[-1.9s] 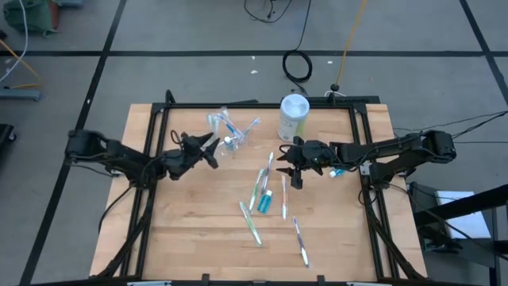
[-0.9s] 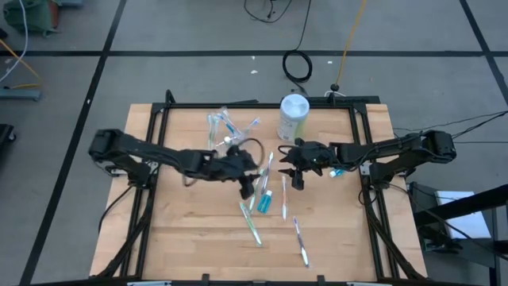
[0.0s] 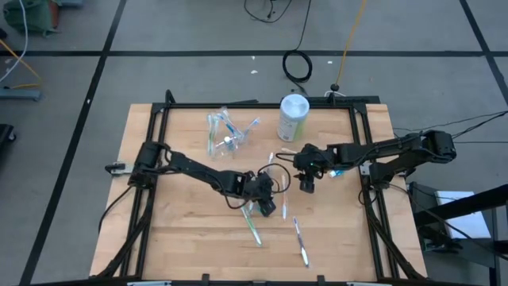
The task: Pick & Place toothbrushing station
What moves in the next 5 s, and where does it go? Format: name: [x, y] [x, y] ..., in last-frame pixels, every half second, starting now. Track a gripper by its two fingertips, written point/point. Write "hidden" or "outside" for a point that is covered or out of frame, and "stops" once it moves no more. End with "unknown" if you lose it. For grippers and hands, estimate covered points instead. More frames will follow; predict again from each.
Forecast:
small teal mouthwash bottle: hidden [260, 201] [259, 200] [258, 200] [258, 199] [257, 200] [257, 200] [255, 198] hidden hidden [228, 128]
robot's left gripper: [268, 190]/[272, 197] [267, 192]/[270, 198] [269, 194]/[271, 199] [269, 194]/[271, 200] [267, 189]/[268, 199] [272, 191]/[273, 200] [270, 193]/[271, 201] [268, 194]/[269, 199] [267, 184]/[268, 188] [244, 134]/[246, 139] [236, 120]/[239, 124]

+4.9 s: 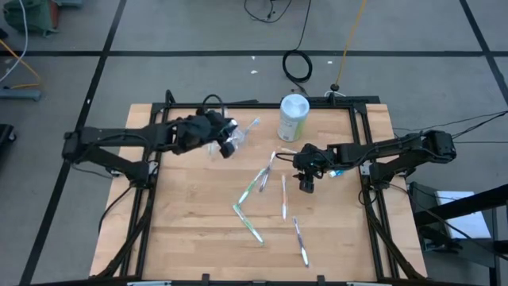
small teal mouthwash bottle: [229, 128] [226, 127] [224, 126] [223, 125] [224, 128] [225, 131] [225, 133] [225, 135] [224, 138] stops
robot's left gripper: [234, 120]/[237, 124] [234, 119]/[237, 122] [226, 120]/[229, 123] [226, 118]/[229, 121] [227, 121]/[231, 125] [228, 124]/[232, 127] [229, 127]/[233, 131] [229, 128]/[234, 131] [228, 128]/[234, 134] [228, 127]/[234, 133] [231, 131]/[235, 138]

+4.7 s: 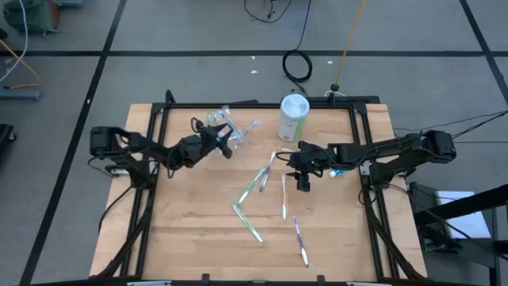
pale pink and white toothbrush: [301, 154] [301, 154] [301, 154] [301, 154] [303, 154] hidden hidden hidden hidden [309, 160] [310, 159]
robot's left gripper: [228, 125]/[233, 130] [232, 139]/[236, 147] [235, 151]/[238, 159] stops
robot's right gripper: [286, 174]/[287, 165] [285, 174]/[286, 165] [285, 163]/[287, 154] [297, 159]/[300, 152] [300, 162]/[303, 156] [308, 170]/[310, 164] [295, 160]/[297, 154] [295, 163]/[297, 157] [297, 159]/[297, 158] [294, 153]/[295, 152] [307, 153]/[307, 152]

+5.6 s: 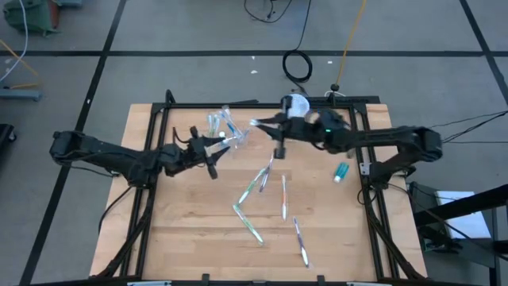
pale pink and white toothbrush: [260, 133] [239, 121] [232, 121] [229, 124] [229, 127] stops
robot's left gripper: [226, 139]/[230, 147] [205, 130]/[211, 137] [205, 132]/[211, 139] [205, 132]/[211, 139] [205, 132]/[211, 139] [205, 133]/[211, 140] [205, 133]/[211, 140] [205, 133]/[211, 140] [205, 133]/[211, 140] [207, 134]/[212, 141] [211, 139]/[215, 147]
robot's right gripper: [255, 122]/[255, 121] [235, 108]/[235, 107] [228, 106]/[228, 105] [224, 109]/[224, 109] [225, 112]/[225, 111] [230, 119]/[231, 118] [230, 121]/[235, 115] [229, 123]/[235, 116] [233, 129]/[238, 120] [260, 136]/[263, 128] [289, 154]/[290, 151]

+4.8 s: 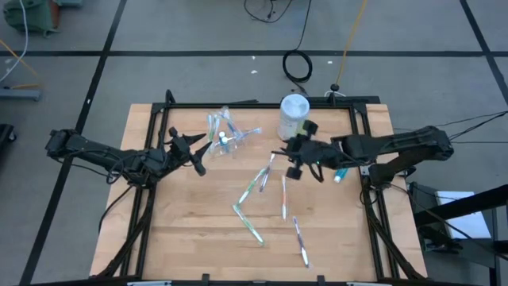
green and white toothbrush: [248, 224] [248, 224] [248, 224] [248, 224] [248, 223] [247, 222] [241, 222] [235, 220] [231, 202] [216, 154] [205, 129]
robot's left gripper: [207, 134]/[212, 142] [217, 151]/[219, 159] [228, 179]/[230, 183] [232, 208]/[237, 210] [233, 214]/[239, 214] [233, 206]/[239, 206] [237, 200]/[238, 200] [242, 206]/[242, 206] [234, 189]/[234, 189] [211, 144]/[211, 144] [199, 113]/[199, 114]
robot's right gripper: [282, 147]/[284, 142] [295, 159]/[295, 158] [300, 159]/[300, 158] [299, 159]/[299, 158] [299, 159]/[299, 158] [295, 157]/[295, 156] stops

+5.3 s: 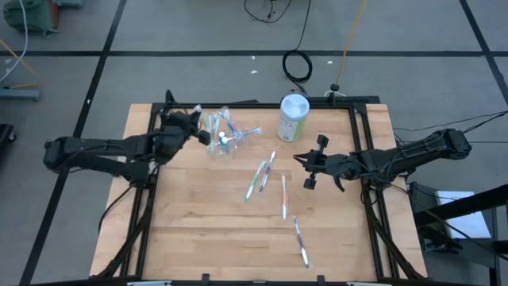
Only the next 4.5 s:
green and white toothbrush: [204, 123] [207, 132] [211, 135] [214, 137] stops
robot's left gripper: [200, 111]/[200, 112] [204, 121]/[204, 121] [208, 127]/[210, 128] [208, 128]/[214, 130] [209, 123]/[218, 129] [214, 121]/[223, 128] [224, 133]/[231, 142] [231, 158]/[235, 169] stops
robot's right gripper: [294, 156]/[294, 156] [294, 156]/[294, 156] [294, 156]/[294, 156] [294, 156]/[294, 156] [294, 156]/[294, 156] [294, 156]/[294, 156] [295, 158]/[296, 158] [296, 161]/[296, 159] [286, 188]/[287, 181] [283, 200]/[284, 194]

